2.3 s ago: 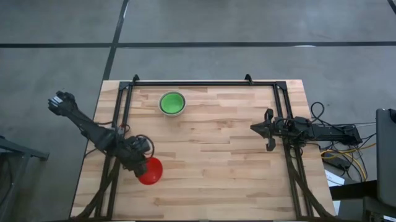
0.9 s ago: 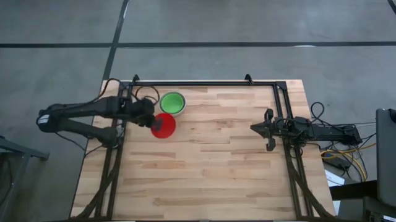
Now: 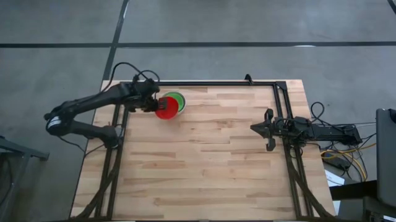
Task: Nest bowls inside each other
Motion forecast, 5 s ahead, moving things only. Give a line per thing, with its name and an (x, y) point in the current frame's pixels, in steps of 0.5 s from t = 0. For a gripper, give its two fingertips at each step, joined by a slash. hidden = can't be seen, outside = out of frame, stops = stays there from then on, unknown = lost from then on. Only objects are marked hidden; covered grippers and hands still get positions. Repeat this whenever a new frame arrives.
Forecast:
red bowl: (166, 108) (169, 103) (169, 99) (170, 99) (172, 101) stops
left gripper: (158, 107)/(160, 107) (160, 103)/(163, 103) (160, 98)/(163, 98) (161, 99)/(164, 99) (163, 100)/(165, 100) (163, 101)/(166, 101) (163, 102)/(166, 102) (163, 102)/(166, 102) (161, 102)/(167, 101) (160, 101)/(167, 100) (161, 98)/(167, 97)

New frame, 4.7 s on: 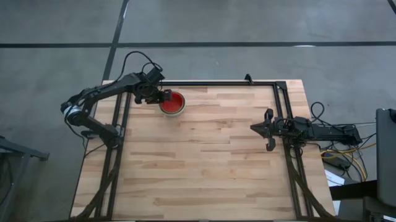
left gripper: (160, 101)/(166, 100) (161, 96)/(168, 96) (163, 90)/(170, 91) (166, 88)/(170, 91) (171, 85)/(172, 90) (174, 91)/(175, 97) (174, 102)/(174, 109) (167, 109)/(166, 115) (160, 114)/(160, 120) (153, 120)/(152, 126) (144, 120)/(143, 126)

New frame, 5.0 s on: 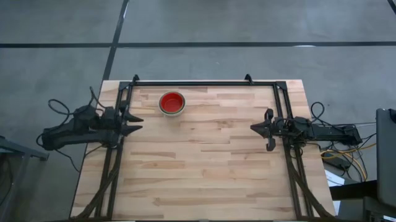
left gripper: (144, 120)/(143, 126) (146, 123)/(145, 129) (150, 125)/(149, 131) (154, 127)/(154, 133) stops

